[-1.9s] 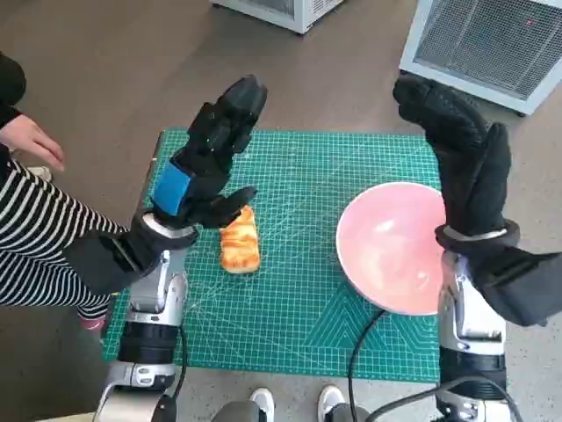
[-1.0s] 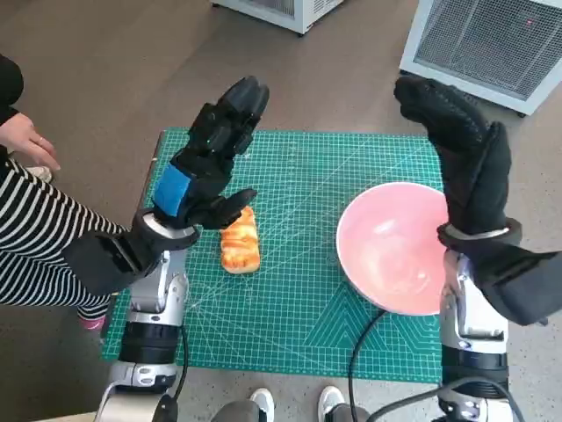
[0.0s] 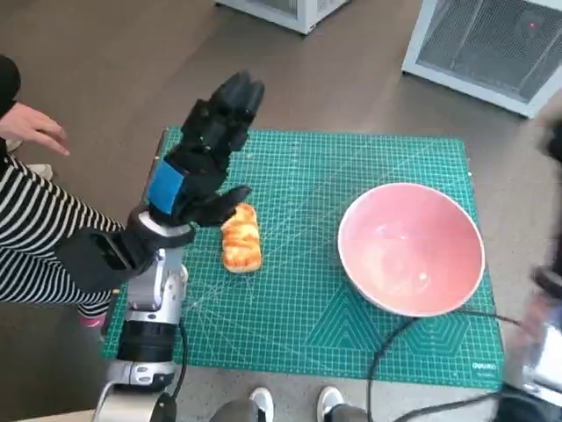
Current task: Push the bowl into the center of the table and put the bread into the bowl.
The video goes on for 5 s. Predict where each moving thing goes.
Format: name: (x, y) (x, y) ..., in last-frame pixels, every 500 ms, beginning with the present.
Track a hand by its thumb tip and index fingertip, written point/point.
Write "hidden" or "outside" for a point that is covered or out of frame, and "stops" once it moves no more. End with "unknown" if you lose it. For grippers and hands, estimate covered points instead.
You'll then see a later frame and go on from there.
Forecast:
pink bowl: (409, 249) (409, 249) (409, 249) (400, 244) (377, 231) (349, 216) (329, 215) (321, 215) stops
left robot hand: (249, 189)/(245, 74) (243, 187)/(237, 74) (242, 184)/(236, 72) (234, 183)/(229, 70) (223, 193)/(215, 80) (215, 196)/(203, 82) (211, 198)/(195, 85) (211, 200)/(193, 88) (218, 202)/(202, 91) (207, 210)/(222, 105) (194, 240)/(235, 159)
right robot hand: outside outside (560, 224)/(512, 192) (534, 206)/(489, 184) (498, 180)/(456, 166) (468, 157)/(425, 146) (445, 145)/(402, 136) (439, 137)/(395, 128) (476, 113)/(422, 91) (523, 127)/(424, 82) (518, 147)/(413, 98)
human hand: (65, 138)/(69, 154) (52, 140)/(55, 159) (46, 139)/(46, 158) (45, 138)/(45, 154) (44, 136)/(46, 153) (43, 135)/(42, 148) (44, 142)/(41, 155) outside outside outside outside

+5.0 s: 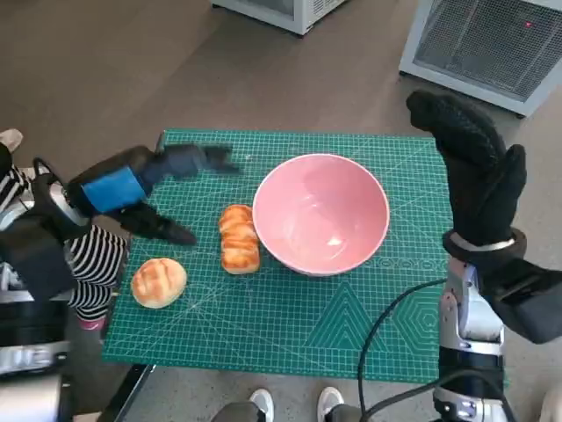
pink bowl: (321, 215) (321, 215) (321, 215) (322, 214) (323, 213) (325, 211) (330, 210) stops
long bread roll: (239, 238) (239, 238) (239, 238) (240, 238) (241, 238) (243, 237) (243, 237) (225, 236) (227, 211) (278, 191) (326, 186)
left robot hand: (194, 240)/(235, 159) (180, 251)/(237, 209) (187, 259)/(248, 232) (199, 260)/(255, 238) (208, 258)/(259, 240) (218, 256)/(264, 241) (227, 254)/(267, 244) (209, 249)/(251, 242) (207, 224)/(257, 213) (250, 205)/(307, 193) (302, 199)/(357, 189)
right robot hand: (518, 147)/(413, 98) (522, 145)/(415, 98) (523, 146)/(417, 100) (527, 151)/(421, 104) (534, 159)/(429, 109) (542, 167)/(436, 114) (546, 173)/(442, 119) (548, 174)/(444, 120) (549, 175)/(445, 120) (552, 174)/(447, 120) (552, 180)/(448, 125)
human hand: outside outside outside outside outside outside outside outside (35, 119)/(46, 134) (30, 124)/(40, 143) (24, 132)/(32, 153)

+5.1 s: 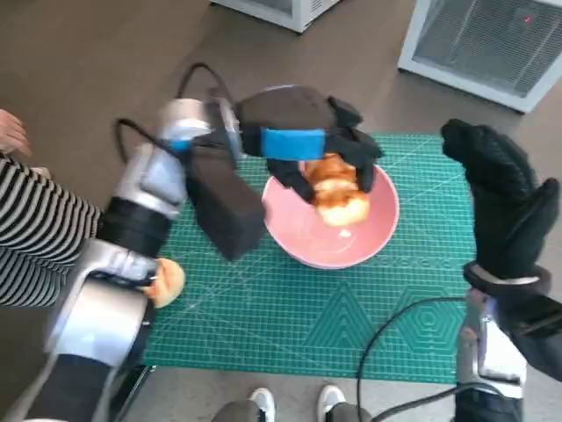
long bread roll: (335, 186) (338, 201) (314, 222) (326, 220) (337, 218) stops
round bread bun: (159, 282) (159, 282) (159, 282) (159, 282) (159, 282) (159, 282) (159, 282) (159, 282) (161, 275) (166, 246) (170, 218)
left robot hand: (312, 199)/(366, 189) (315, 207)/(372, 196) (303, 201)/(384, 165) (219, 213)/(292, 164) (134, 225)/(201, 164) (137, 252)/(198, 193) (139, 280)/(195, 222) (143, 302)/(195, 248) (157, 297)/(205, 253) (164, 270)/(204, 237) (171, 243)/(204, 220)
right robot hand: (552, 181)/(448, 126) (560, 191)/(452, 132) (560, 194)/(458, 133) (558, 188)/(452, 130) (554, 182)/(446, 127) (551, 179)/(443, 127) (547, 176)/(440, 127) (546, 173)/(438, 126) (553, 172)/(441, 124) (557, 173)/(444, 123) (560, 173)/(447, 122)
human hand: (23, 134)/(30, 155) (25, 136)/(32, 156) (25, 136)/(32, 154) (28, 132)/(34, 146) (31, 127)/(37, 138) (30, 129)/(36, 141) stops

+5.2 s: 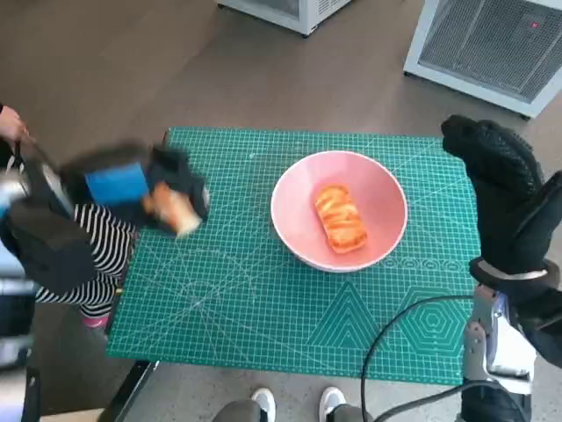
round bread bun: (171, 207) (238, 198) (305, 189) (351, 193) (366, 215) (361, 203) stops
left robot hand: (174, 232)/(204, 214) (237, 223)/(269, 208) (301, 215)/(335, 203) (340, 210)/(385, 192) (343, 213)/(414, 173) (336, 186)/(391, 90) (290, 161)/(310, 45) (259, 156)/(263, 33) (250, 159)/(250, 37) stops
right robot hand: (560, 173)/(449, 122) (560, 178)/(449, 126) (560, 182)/(449, 129) (560, 185)/(452, 129) (560, 185)/(462, 125) (560, 171)/(471, 114) (560, 138)/(473, 85) (560, 112)/(465, 62) (560, 98)/(453, 48) (558, 91)/(443, 47) (547, 89)/(434, 51)
human hand: (25, 130)/(32, 142) (22, 132)/(28, 145) (19, 134)/(24, 149) (18, 135)/(21, 150) (18, 135)/(21, 150) (20, 134)/(27, 148) (22, 134)/(26, 147) (23, 134)/(25, 147) (24, 134)/(26, 148) (26, 134)/(29, 148) (31, 136)/(34, 149)

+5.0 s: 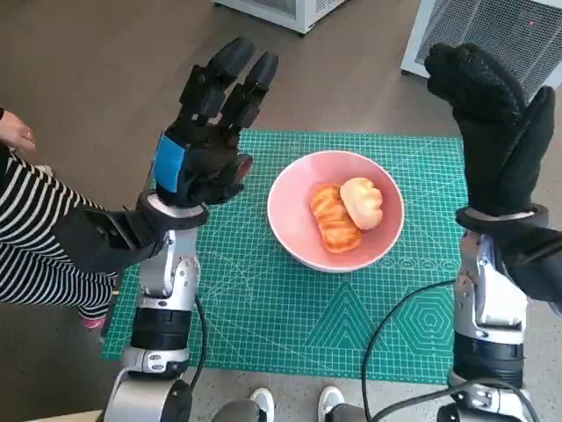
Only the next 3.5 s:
left robot hand: (249, 158)/(248, 41) (249, 160)/(246, 43) (249, 160)/(247, 42) (253, 161)/(251, 42) (256, 162)/(256, 42) (259, 162)/(262, 42) stops
right robot hand: (547, 89)/(434, 51) (543, 90)/(431, 53) (540, 93)/(429, 54) (534, 99)/(425, 59) (527, 106)/(421, 66) (526, 110)/(421, 68) (523, 114)/(419, 71) (522, 116)/(418, 73)
human hand: (31, 136)/(34, 149) (36, 140)/(40, 152) (39, 141)/(39, 155) (41, 143)/(41, 158) (42, 145)/(43, 161) (46, 145)/(47, 162) (59, 136)/(58, 158) (71, 135)/(76, 144)

